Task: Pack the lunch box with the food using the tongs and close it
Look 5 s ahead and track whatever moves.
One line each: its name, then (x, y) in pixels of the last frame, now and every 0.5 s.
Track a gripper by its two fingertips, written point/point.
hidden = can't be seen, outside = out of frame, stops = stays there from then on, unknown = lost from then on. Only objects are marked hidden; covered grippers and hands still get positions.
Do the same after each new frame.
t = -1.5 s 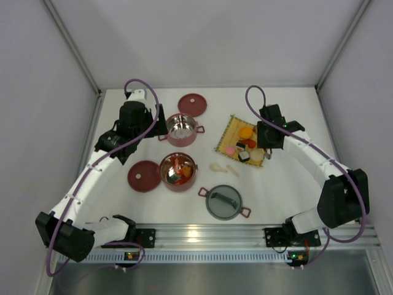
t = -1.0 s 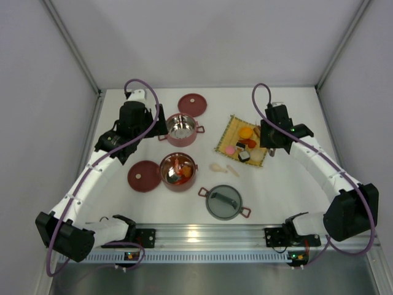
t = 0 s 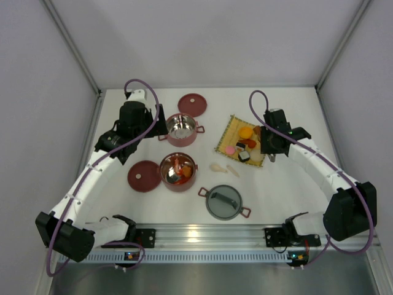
metal tongs: (265, 145) (265, 142) (264, 139) (243, 150) (210, 168) (208, 169) (207, 168) (233, 153) (258, 140) (260, 140) (262, 142)
brown meat piece: (258, 131) (255, 127) (252, 122) (224, 134) (182, 157) (178, 167) (174, 176) stops
robot's right gripper: (265, 150)/(273, 149) (266, 150)/(272, 150) (269, 142)/(275, 142) (242, 149)/(248, 148) (213, 175)/(217, 172) (207, 180)/(213, 177) (207, 174)/(214, 170) (241, 140)/(250, 139) (256, 143)/(265, 143) stops

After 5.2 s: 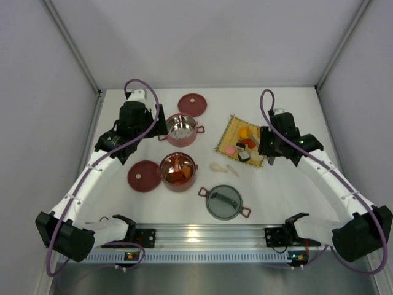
metal tongs: (262, 144) (262, 151) (262, 157) (262, 158) (261, 159) (263, 154) (266, 148) (266, 148) (268, 148) stops
beige steamed bun: (257, 155) (257, 155) (257, 155) (257, 155) (256, 154) (257, 150) (260, 146) (261, 145) (262, 144) (263, 142) (264, 139)
robot's right gripper: (260, 150)/(268, 150) (261, 158)/(268, 158) (261, 160)/(269, 160) (261, 161)/(269, 161) (261, 162)/(266, 162) (262, 156)/(267, 156) (264, 152)/(269, 152) (263, 152)/(271, 152) (267, 152)/(276, 152) (268, 156)/(278, 156) (268, 159)/(275, 159)

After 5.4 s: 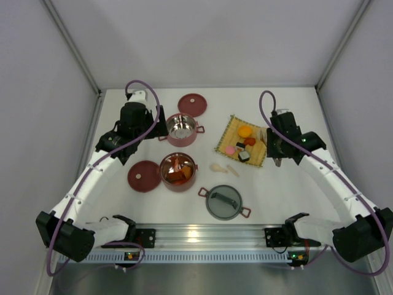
metal tongs: (270, 147) (242, 131) (204, 128) (186, 131) (185, 130) (198, 131) (232, 134) (248, 135) (250, 136) stops
beige steamed bun: (265, 136) (230, 117) (191, 119) (174, 125) (174, 127) stops
robot's right gripper: (270, 152)/(276, 152) (248, 137)/(254, 136) (195, 131)/(200, 129) (187, 138)/(192, 136) (184, 137)/(192, 135) (187, 133)/(195, 130) (231, 127)/(241, 126) (249, 145)/(259, 145) (249, 144)/(258, 145) stops

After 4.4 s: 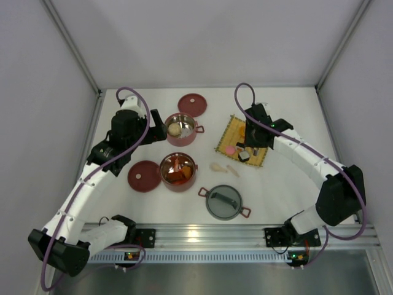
metal tongs: (252, 136) (253, 137) (254, 138) (255, 141) (255, 137) (250, 125) (230, 120) (204, 127) (200, 133) (216, 131) (239, 142)
round orange food piece: (245, 132) (245, 132) (245, 132) (244, 132) (243, 128) (237, 115) (214, 110) (187, 121) (186, 130) stops
robot's right gripper: (249, 143)/(257, 143) (250, 142)/(258, 143) (252, 145)/(259, 145) (253, 146)/(257, 147) (253, 143)/(257, 144) (252, 131)/(256, 131) (227, 121)/(231, 121) (201, 134)/(205, 133) (199, 138)/(205, 137) (206, 130)/(215, 129) (241, 152)/(252, 151)

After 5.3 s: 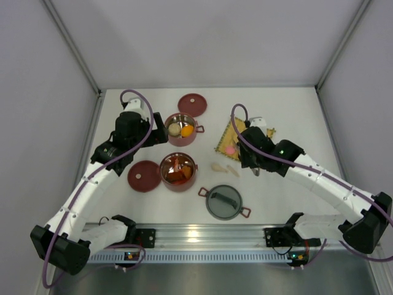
metal tongs: (246, 155) (247, 157) (248, 160) (247, 154) (238, 146) (224, 140) (200, 128) (192, 128) (195, 127) (200, 124) (234, 134)
small black sushi roll: (241, 146) hidden hidden hidden (218, 128) (208, 126) (186, 119) (181, 120) (183, 121) (185, 124) (186, 125)
robot's right gripper: (245, 159)/(256, 158) (246, 163)/(257, 161) (247, 165)/(255, 164) (247, 161)/(252, 160) (239, 150)/(244, 149) (229, 148)/(234, 147) (199, 131)/(203, 130) (193, 133)/(197, 132) (194, 132)/(200, 131) (194, 131)/(201, 129) (229, 132)/(238, 131)

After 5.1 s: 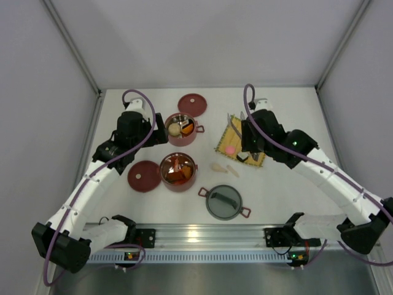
metal tongs: (246, 137) (252, 161) (251, 166) (250, 167) (250, 167) (242, 157) (220, 147) (198, 137) (188, 132) (192, 133) (209, 136)
square black and white sushi roll: (243, 156) (243, 156) (243, 156) (243, 156) (244, 156) (234, 145) (210, 137) (187, 129) (177, 128) (179, 133) (179, 134)
robot's right gripper: (243, 141)/(252, 141) (251, 165)/(263, 164) (250, 169)/(260, 168) (249, 170)/(258, 169) (250, 170)/(257, 169) (246, 152)/(253, 151) (209, 128)/(215, 127) (188, 138)/(195, 136) (190, 138)/(196, 136) (189, 138)/(199, 135) (220, 148)/(231, 145)

